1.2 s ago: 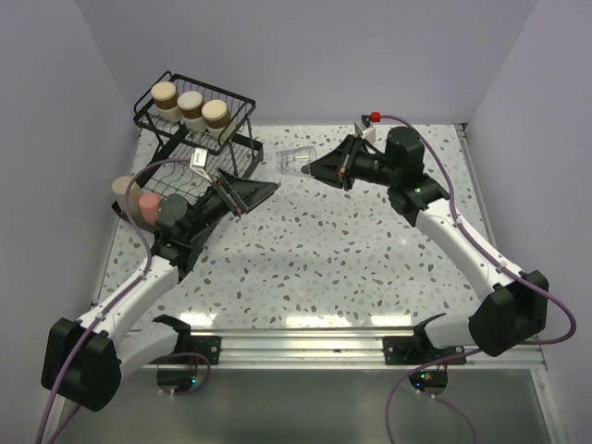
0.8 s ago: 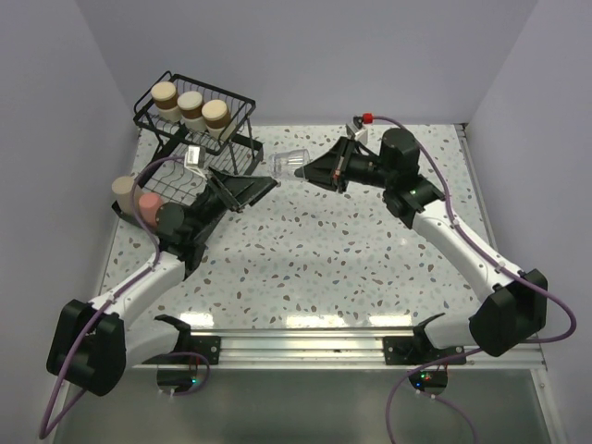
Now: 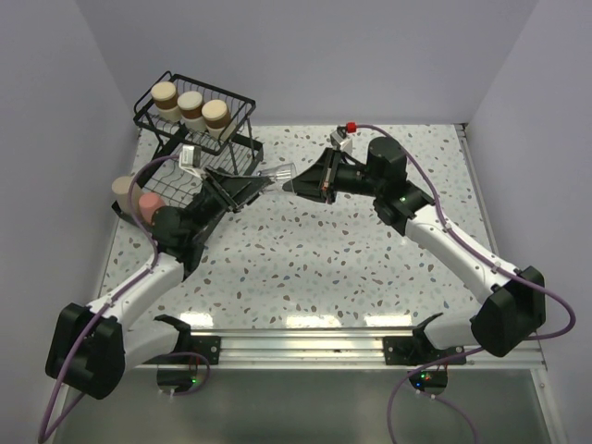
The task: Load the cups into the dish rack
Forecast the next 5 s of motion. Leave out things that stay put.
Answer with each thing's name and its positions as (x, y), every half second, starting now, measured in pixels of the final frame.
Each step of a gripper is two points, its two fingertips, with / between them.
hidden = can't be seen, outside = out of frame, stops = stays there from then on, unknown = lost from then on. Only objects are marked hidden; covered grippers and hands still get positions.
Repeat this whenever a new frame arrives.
clear glass cup: (278, 179) (276, 179) (277, 177) (257, 160) (237, 145) hidden hidden hidden (187, 198) stops
robot's left gripper: (272, 178)/(269, 178) (271, 180)/(267, 180) (271, 182)/(269, 181) (250, 157)/(256, 155) (198, 155)/(215, 150) (182, 169)/(201, 165) (175, 181)/(192, 176) (178, 190)/(194, 186) (177, 198)/(193, 194) (176, 199)/(193, 194) (170, 200)/(199, 191)
robot's right gripper: (285, 187)/(285, 188) (284, 186)/(284, 186) (284, 188)/(285, 190) (300, 186)/(310, 199) (314, 209)/(328, 220) (319, 223)/(334, 232) (324, 231)/(340, 240) (326, 237)/(342, 246) stops

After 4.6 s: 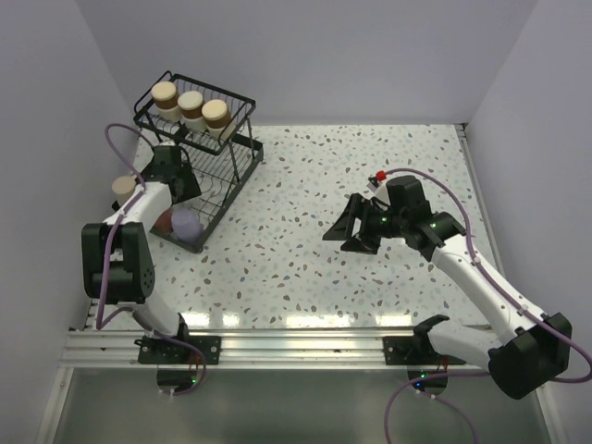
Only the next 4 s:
robot's left gripper: (174, 200)/(194, 193) (170, 200)/(199, 192) (167, 203)/(197, 194) (150, 146)/(184, 135) (135, 163)/(171, 150) (119, 215)/(155, 198) (126, 237)/(161, 221) stops
robot's right gripper: (324, 237)/(341, 247) (324, 237)/(340, 246) (323, 237)/(340, 246) (323, 237)/(340, 246) (333, 240)/(353, 244) (362, 235)/(387, 227) (381, 249)/(413, 239) (381, 248)/(412, 242) (376, 248)/(407, 243)

